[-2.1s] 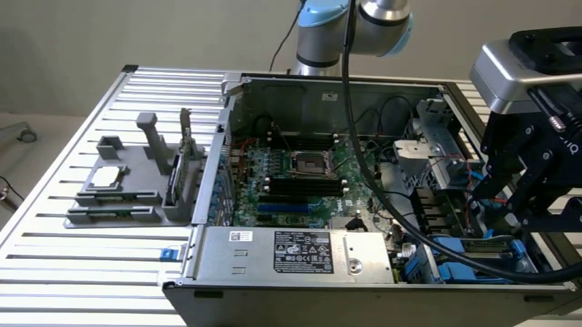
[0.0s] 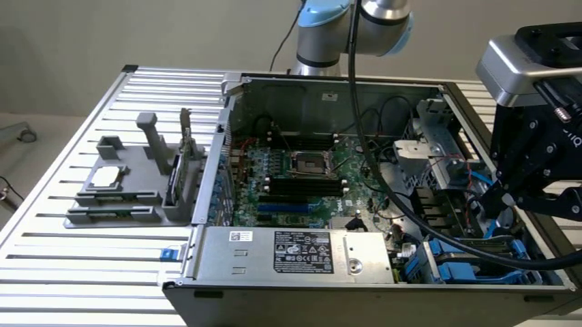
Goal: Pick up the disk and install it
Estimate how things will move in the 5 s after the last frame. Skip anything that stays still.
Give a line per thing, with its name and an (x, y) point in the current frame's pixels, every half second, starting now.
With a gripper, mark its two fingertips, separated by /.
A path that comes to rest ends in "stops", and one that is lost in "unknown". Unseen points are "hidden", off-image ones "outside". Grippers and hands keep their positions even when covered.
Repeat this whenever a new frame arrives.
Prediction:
black two-finger gripper: (476, 203)/(487, 218) (476, 203)/(488, 218) (477, 202)/(488, 217) (477, 202)/(488, 217) (479, 201)/(489, 217) (481, 202)/(490, 218) (482, 202)/(491, 218) (484, 202)/(491, 219) stops

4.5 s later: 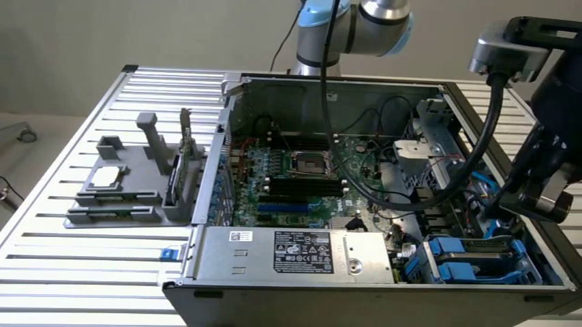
black two-finger gripper: (486, 203)/(490, 221) (488, 204)/(490, 221) (490, 205)/(489, 222) (492, 207)/(488, 223) (494, 210)/(488, 223) (496, 214)/(487, 224) (497, 218)/(487, 225) (499, 222)/(488, 226) (500, 227)/(488, 227) (501, 231)/(489, 227) (502, 235)/(489, 228)

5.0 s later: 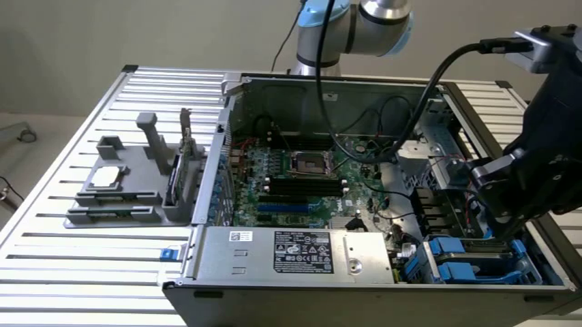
black two-finger gripper: (502, 235)/(489, 228) (500, 237)/(488, 228) (499, 238)/(487, 227) (497, 240)/(486, 227) (495, 241)/(484, 227) (491, 241)/(481, 225) (486, 237)/(477, 222) (482, 233)/(473, 218) (480, 227)/(471, 213) (478, 222)/(468, 209) (479, 220)/(467, 208)

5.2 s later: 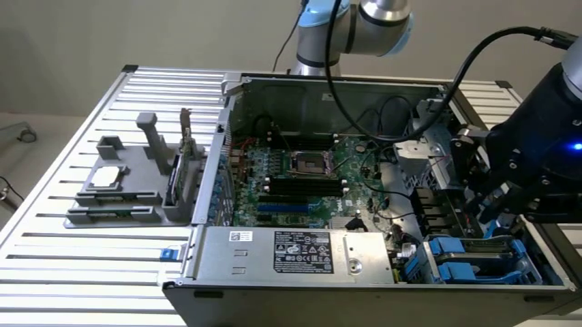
black two-finger gripper: (479, 219)/(467, 207) (480, 220)/(467, 208) (482, 222)/(467, 209) (484, 224)/(470, 211) (487, 226)/(472, 213) (489, 227)/(473, 215) (491, 229)/(476, 216) (496, 233)/(480, 219) (502, 233)/(487, 220) (509, 234)/(493, 221) (514, 235)/(498, 222)

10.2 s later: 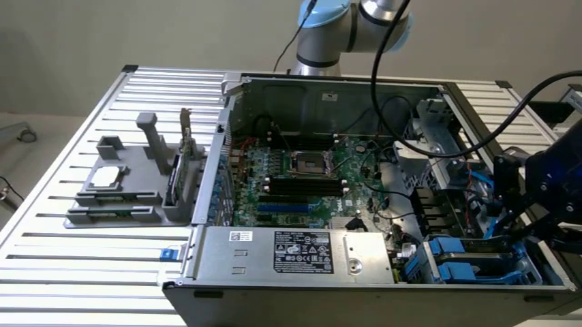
black two-finger gripper: (508, 241)/(496, 229) (507, 240)/(495, 228) (507, 239)/(495, 227) (507, 238)/(494, 226) (507, 238)/(494, 226) (507, 237)/(494, 225) (507, 236)/(495, 225) (507, 235)/(496, 225) (505, 233)/(494, 224) (499, 229)/(488, 221) (493, 226)/(482, 219)

